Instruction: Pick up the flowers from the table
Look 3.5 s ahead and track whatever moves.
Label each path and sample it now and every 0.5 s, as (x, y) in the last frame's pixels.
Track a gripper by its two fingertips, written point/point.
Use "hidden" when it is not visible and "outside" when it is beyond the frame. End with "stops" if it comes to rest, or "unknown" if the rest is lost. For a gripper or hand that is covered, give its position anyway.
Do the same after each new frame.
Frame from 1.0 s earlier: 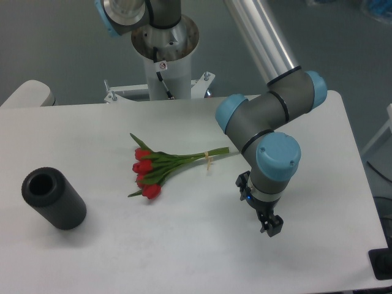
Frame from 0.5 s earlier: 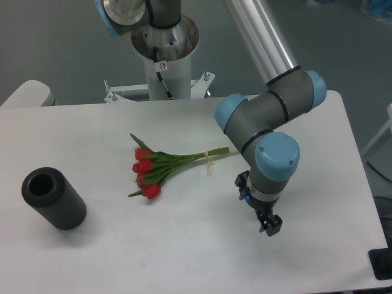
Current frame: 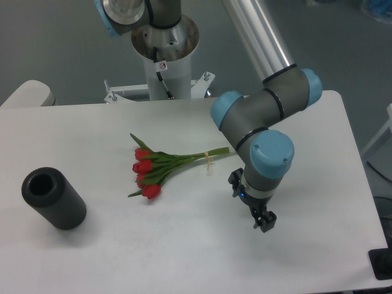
bouquet of red tulips: (173, 164) (173, 164) (173, 164) (173, 164) (173, 165) (178, 171) (196, 183) (219, 204)
gripper: (257, 226)/(238, 197) (236, 205)/(218, 177) (208, 182)/(194, 155) (189, 170)/(177, 143) (181, 166)/(177, 158) (185, 168)/(184, 167) (203, 179)/(203, 179) (227, 202)/(227, 202)

